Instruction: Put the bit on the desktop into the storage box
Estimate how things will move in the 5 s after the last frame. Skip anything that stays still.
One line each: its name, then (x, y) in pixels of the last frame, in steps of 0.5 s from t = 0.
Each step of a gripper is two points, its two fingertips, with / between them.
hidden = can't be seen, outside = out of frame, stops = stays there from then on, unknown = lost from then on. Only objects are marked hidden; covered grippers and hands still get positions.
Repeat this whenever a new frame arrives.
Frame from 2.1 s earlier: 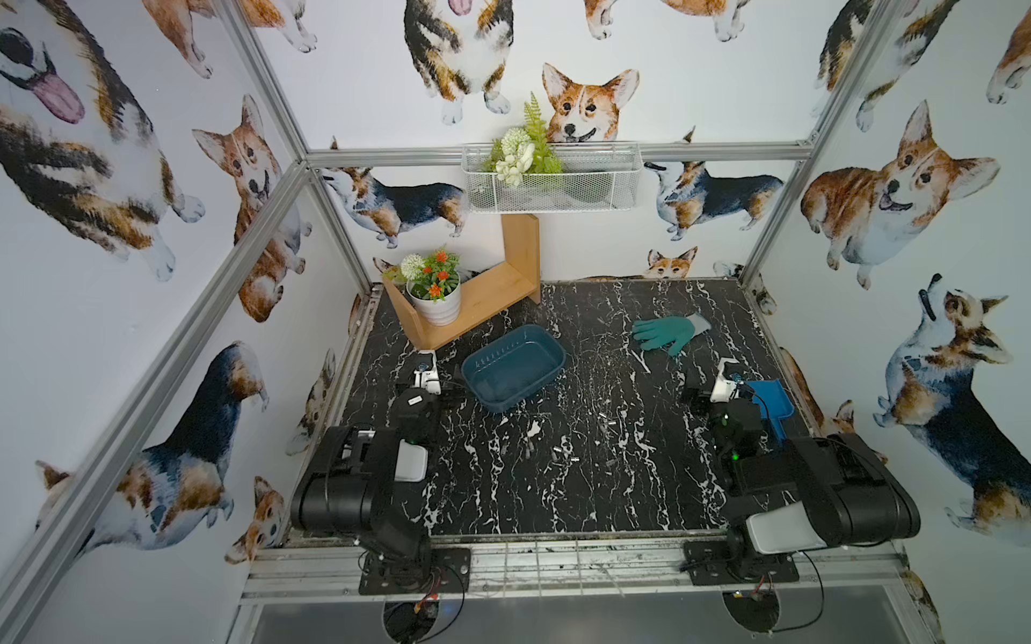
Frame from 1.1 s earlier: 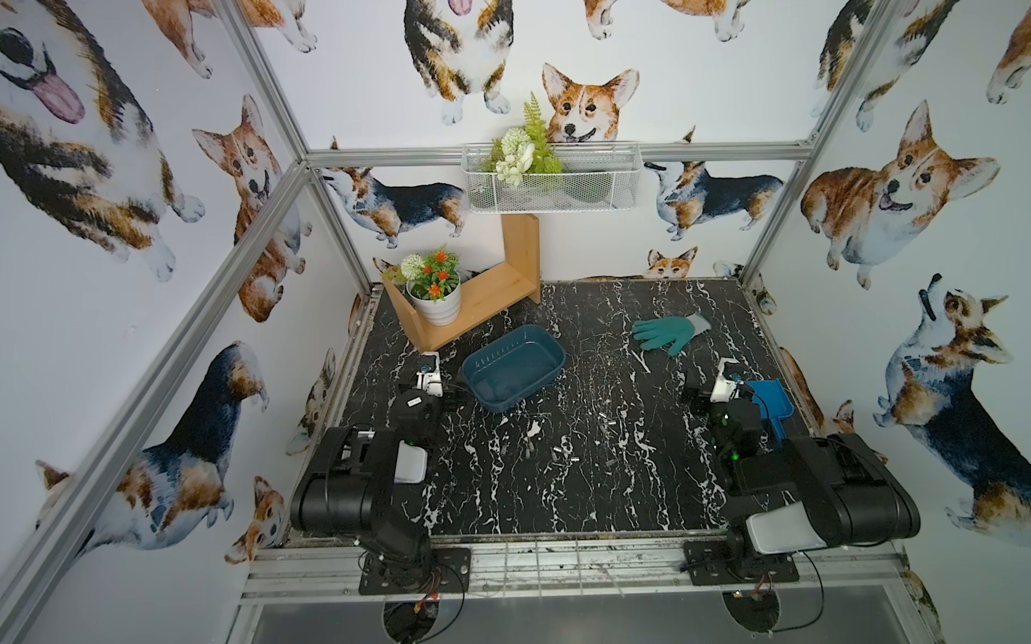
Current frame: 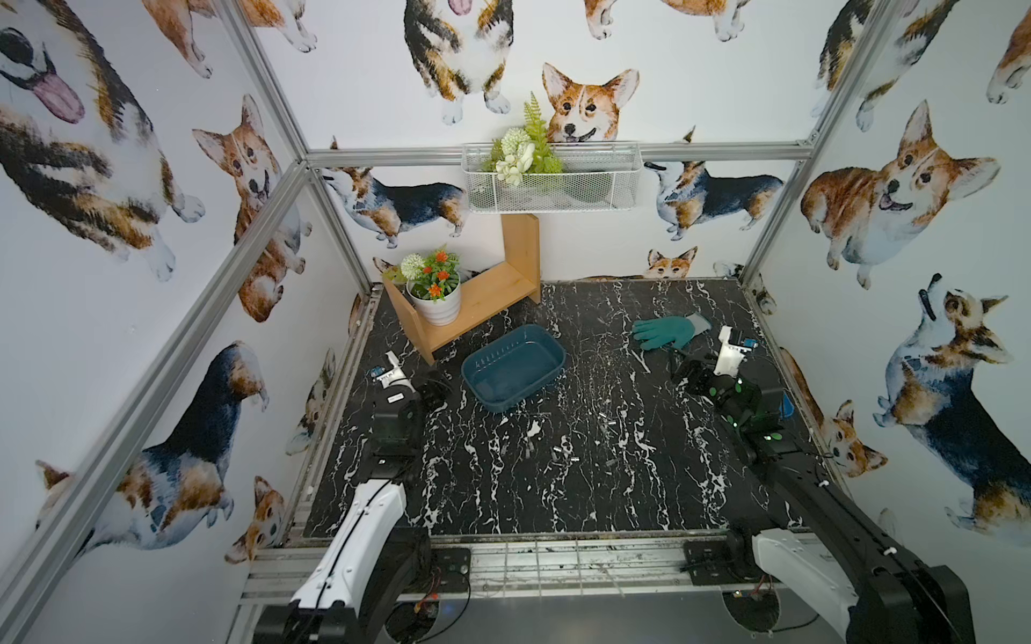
teal storage box: (514, 367) (514, 367) (514, 367) (514, 367) (517, 364) (536, 363) (565, 373) stops
left gripper: (451, 386)/(435, 374) (477, 395)/(463, 379) (490, 397)/(481, 383) (493, 396)/(487, 383) (493, 396)/(487, 383) (493, 400)/(484, 387) (494, 408)/(482, 395) (505, 412)/(492, 398) stops
right gripper: (669, 370)/(678, 354) (601, 388)/(598, 369) (566, 367)/(564, 350) (561, 357)/(555, 345) (564, 353)/(561, 348) (586, 359)/(583, 354) (617, 376)/(613, 369) (621, 387)/(617, 375) (615, 425)/(611, 413) (622, 426)/(617, 419) (623, 425)/(619, 420)

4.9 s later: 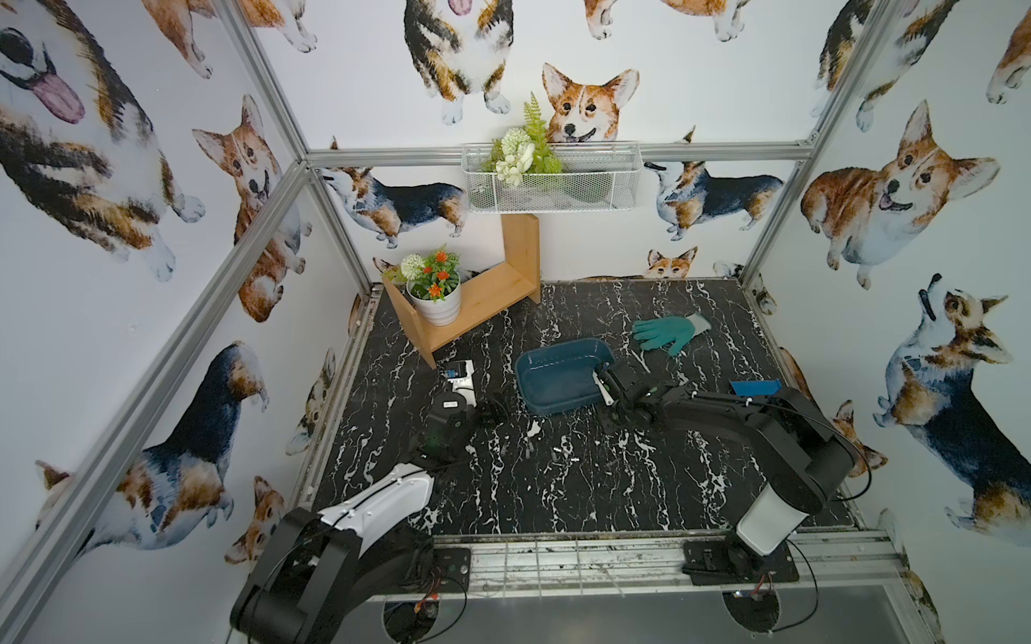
small metal bit: (622, 423) (622, 423) (622, 423) (611, 410) (586, 392) (572, 383) stops
left gripper: (509, 414)/(498, 399) (509, 414)/(498, 399) (509, 414)/(498, 399) (509, 413)/(497, 399) (508, 413)/(497, 398) (506, 412)/(495, 398) (501, 419)/(490, 405) (504, 450)/(493, 441) (512, 468)/(500, 462) (515, 474)/(505, 471) (513, 474)/(507, 472)
right gripper: (623, 425)/(619, 420) (623, 425)/(620, 422) (623, 425)/(620, 422) (613, 411)/(610, 408) (586, 394)/(584, 390) (575, 388)/(572, 379) (598, 400)/(595, 389) (633, 429)/(637, 418) stops

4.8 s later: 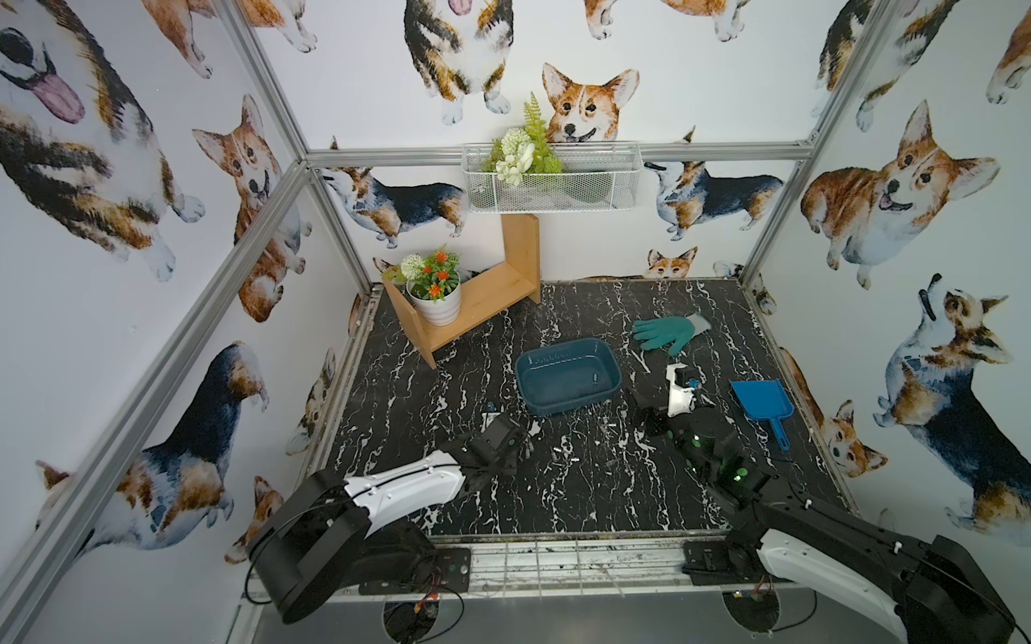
small metal bit: (511, 473) (511, 473) hidden hidden hidden hidden (565, 386) stops
left gripper: (514, 475)/(506, 472) (512, 473)/(509, 472) (513, 463)/(510, 462) (522, 447)/(519, 445) (559, 407)/(556, 405) (576, 390)/(569, 387) (560, 392)/(551, 385) (520, 420)/(511, 409) (499, 435)/(489, 424) stops
right gripper: (641, 427)/(644, 415) (641, 427)/(644, 415) (642, 427)/(645, 415) (643, 427)/(646, 415) (643, 427)/(646, 415) (643, 427)/(646, 415) (638, 429)/(641, 417) (617, 448)/(617, 437) (591, 472)/(587, 461) (585, 479)/(580, 471) (587, 481)/(582, 474)

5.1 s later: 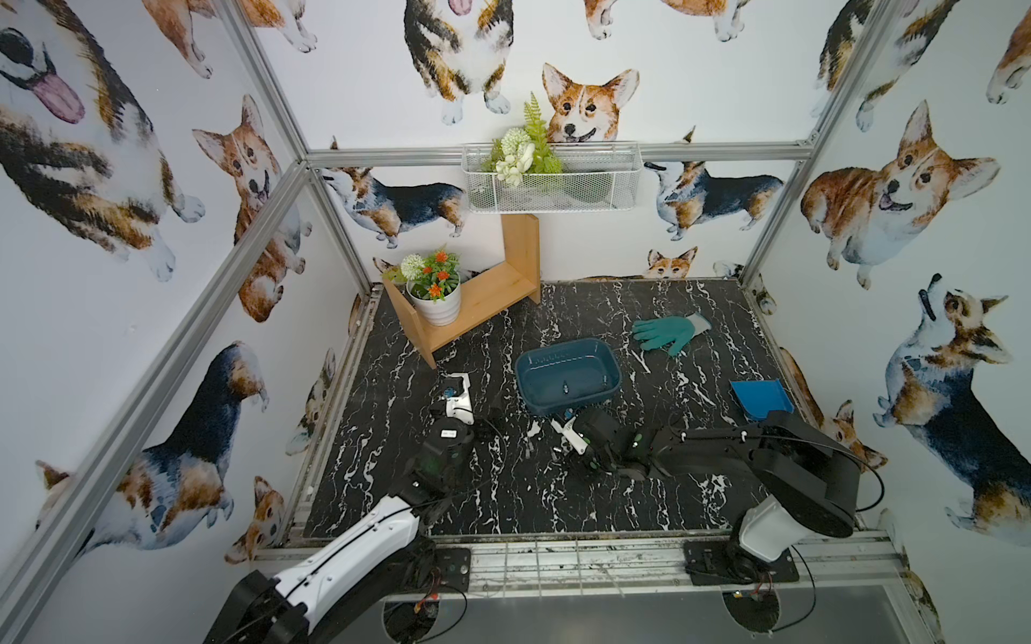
small metal bit: (588, 478) (588, 478) (590, 475) (585, 429) (571, 401) (553, 391) stops
right gripper: (588, 481)/(583, 475) (590, 479)/(587, 476) (591, 477)/(588, 473) (587, 431)/(584, 427) (573, 402)/(569, 398) (590, 407)/(586, 399) (617, 438)/(614, 428) (618, 452)/(614, 442) stops

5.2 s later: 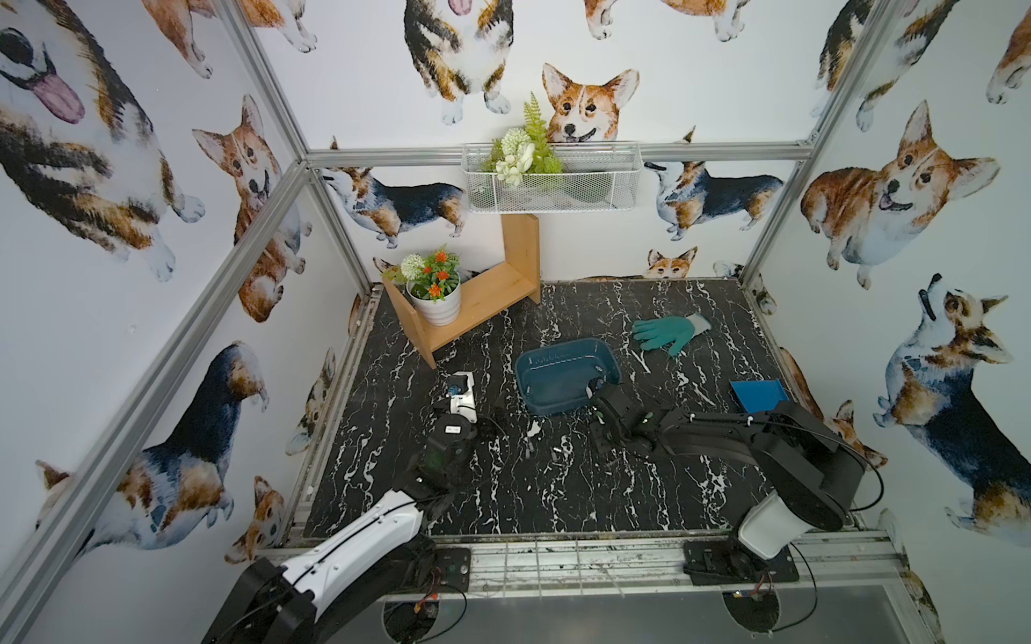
left gripper: (501, 435)/(491, 423) (501, 435)/(491, 423) (501, 435)/(491, 423) (501, 435)/(491, 423) (503, 434)/(493, 422) (515, 436)/(505, 425) (534, 462)/(524, 456) (536, 480)/(527, 477) (533, 486)/(525, 483) stops
right gripper: (614, 448)/(611, 444) (614, 438)/(611, 435) (603, 414)/(601, 411) (575, 387)/(573, 382) (582, 390)/(578, 380) (622, 422)/(621, 411) (642, 425)/(644, 414) stops

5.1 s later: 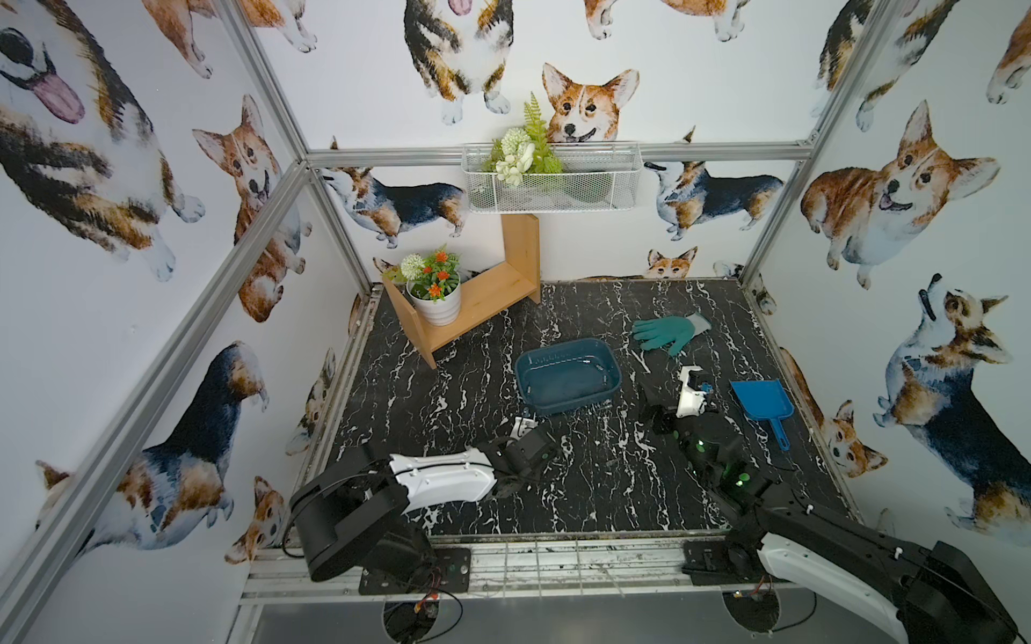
left gripper: (528, 488)/(525, 486) (525, 488)/(521, 486) (520, 480)/(517, 478) (532, 448)/(529, 446) (561, 402)/(557, 400) (577, 383)/(569, 380) (546, 399)/(537, 392) (515, 416)/(505, 405) (496, 425)/(485, 412) stops
right gripper: (648, 423)/(649, 412) (648, 423)/(649, 412) (648, 423)/(649, 412) (648, 423)/(649, 412) (648, 423)/(649, 412) (648, 423)/(649, 412) (614, 439)/(613, 428) (581, 455)/(577, 443) (553, 469)/(547, 459) (544, 473)/(538, 465) (546, 470)/(541, 465)

